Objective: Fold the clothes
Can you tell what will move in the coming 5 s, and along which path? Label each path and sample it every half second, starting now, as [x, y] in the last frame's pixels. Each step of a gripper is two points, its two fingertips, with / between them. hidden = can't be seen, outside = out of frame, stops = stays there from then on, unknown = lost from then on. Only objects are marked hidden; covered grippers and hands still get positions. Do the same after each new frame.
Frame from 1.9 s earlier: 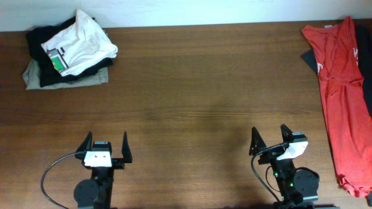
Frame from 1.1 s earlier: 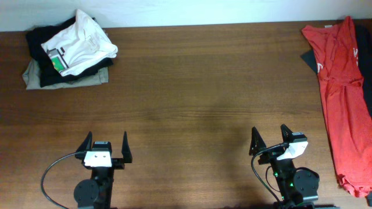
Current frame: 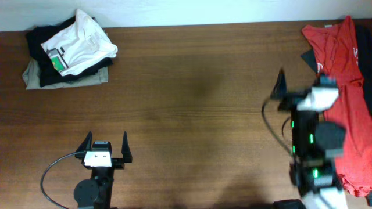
red printed T-shirt: [346, 105] [346, 105] [346, 105] [346, 105] [346, 105] [346, 105] [261, 100] [187, 96] stops
robot's left gripper: [92, 133]/[124, 133] [92, 133]/[124, 133] [92, 133]/[124, 133] [92, 133]/[124, 133] [92, 133]/[124, 133] [92, 133]/[124, 133] [92, 133]/[124, 133] [92, 133]/[124, 133] [91, 133]/[124, 133] [89, 124]/[124, 127] [125, 109]/[152, 108]
robot's right gripper: [283, 71]/[321, 73] [331, 53]/[361, 58] [328, 72]/[346, 75] [328, 75]/[339, 77] [330, 73]/[339, 76] [339, 69]/[339, 69] [163, 43]/[163, 43] [154, 47]/[178, 42] [226, 66]/[248, 76] [257, 105]/[285, 118] [244, 119]/[268, 132]

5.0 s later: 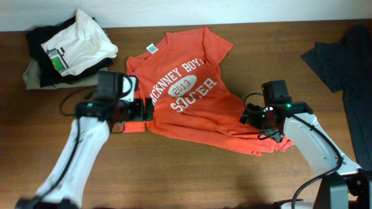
red printed T-shirt: [187, 96] [187, 96] [183, 98] [176, 101] [170, 104] [167, 104] [165, 105] [162, 111] stops
robot's left gripper: [125, 109]/[152, 108] [129, 116]/[150, 115] [127, 118]/[144, 116] [135, 117]/[135, 117] [77, 122]/[77, 122] [77, 126]/[77, 126] [78, 126]/[78, 125] [61, 119]/[61, 119] [72, 123]/[72, 123] stops
robot's right gripper: [244, 119]/[268, 132] [244, 118]/[268, 131] [244, 118]/[268, 131] [245, 118]/[268, 131] [244, 140]/[271, 151] [237, 151]/[256, 157] [248, 153]/[253, 154] [260, 127]/[262, 127] [244, 151]/[264, 157] [235, 154]/[251, 160] [231, 160]/[246, 164]

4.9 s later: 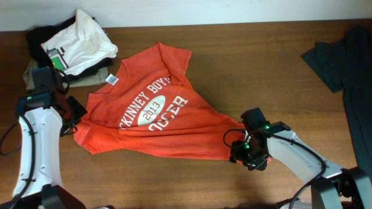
red printed T-shirt: [160, 113] [160, 113] [157, 141] [188, 105] [199, 95] [196, 102] [195, 104] [196, 106] stops
robot's left gripper: [74, 122]/[74, 122] [74, 124]/[74, 124] outside [57, 37]/[57, 37] [117, 44]/[117, 44] [113, 76]/[113, 76] [102, 92]/[116, 86] [130, 90]/[130, 90] [98, 104]/[98, 104] [132, 75]/[133, 75] [110, 69]/[113, 69]
robot's right gripper: [230, 161]/[247, 165] [241, 146]/[241, 146] [330, 91]/[330, 91] [307, 25]/[307, 25] [306, 38]/[306, 38] [299, 57]/[299, 57] [286, 59]/[304, 67] [271, 76]/[271, 76] [288, 81]/[291, 82] [273, 66]/[274, 66] [303, 63]/[307, 63]

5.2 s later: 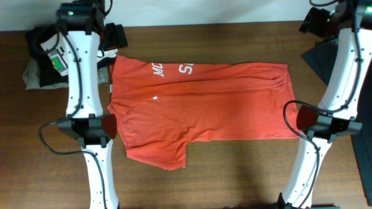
red printed T-shirt: [198, 108] [198, 108] [198, 108] [198, 108] [198, 108] [198, 108] [198, 108] [200, 106] [198, 93] [195, 85] [193, 85]
robot's left gripper: [92, 52]/[121, 45] [98, 110]/[131, 103] [127, 158]/[147, 154] [138, 157]/[138, 157] [137, 160]/[137, 160] [137, 160]/[137, 160] [137, 159]/[137, 159] [134, 150]/[134, 150] [122, 95]/[122, 95] [105, 87]/[127, 79] [130, 90]/[130, 90]
robot's right gripper: [305, 28]/[334, 41] [286, 80]/[316, 93] [281, 97]/[311, 109] [283, 127]/[310, 144] [296, 130]/[309, 145] [298, 138]/[298, 139] [293, 128]/[305, 142] [303, 136]/[303, 136] [308, 89]/[308, 89] [283, 73]/[301, 86] [265, 81]/[266, 81]

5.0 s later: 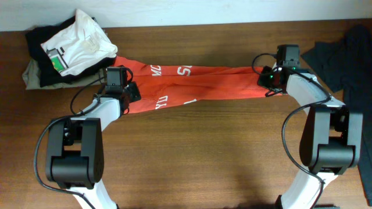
red printed T-shirt: [193, 85] [191, 96] [191, 96] [191, 96] [192, 95] [184, 95] [184, 95] [184, 95] [180, 96] [180, 96] [165, 98]
robot's left gripper: [130, 90]/[130, 90] [105, 109]/[105, 109] [89, 113]/[114, 99] [89, 113]/[114, 98] [89, 113]/[114, 98] [92, 116]/[117, 102] [92, 116]/[117, 102] [92, 118]/[117, 104] [108, 108]/[131, 98] [121, 98]/[140, 91] [129, 106]/[129, 106]
robot's right gripper: [265, 81]/[266, 81] [292, 102]/[293, 102] [280, 72]/[302, 78] [265, 82]/[278, 83] [254, 71]/[254, 71] [209, 80]/[230, 80] [188, 80]/[201, 79] [206, 92]/[208, 92] [253, 52]/[279, 60] [293, 52]/[319, 66] [293, 52]/[318, 66]

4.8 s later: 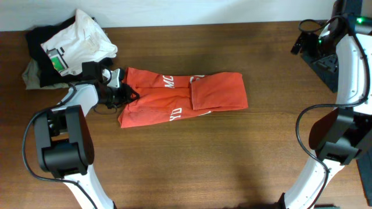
red printed T-shirt: [180, 96] [141, 101] [160, 100] [175, 99] [175, 99] [175, 100] stops
robot's left gripper: [135, 98]/[139, 96] [98, 86]/[98, 86] [177, 83]/[177, 83] [180, 81]/[206, 86] [166, 98]/[188, 100] [196, 114]/[209, 118] [171, 74]/[188, 71] [172, 78]/[185, 77] [171, 79]/[172, 79] [192, 75]/[200, 77] [180, 85]/[201, 89]

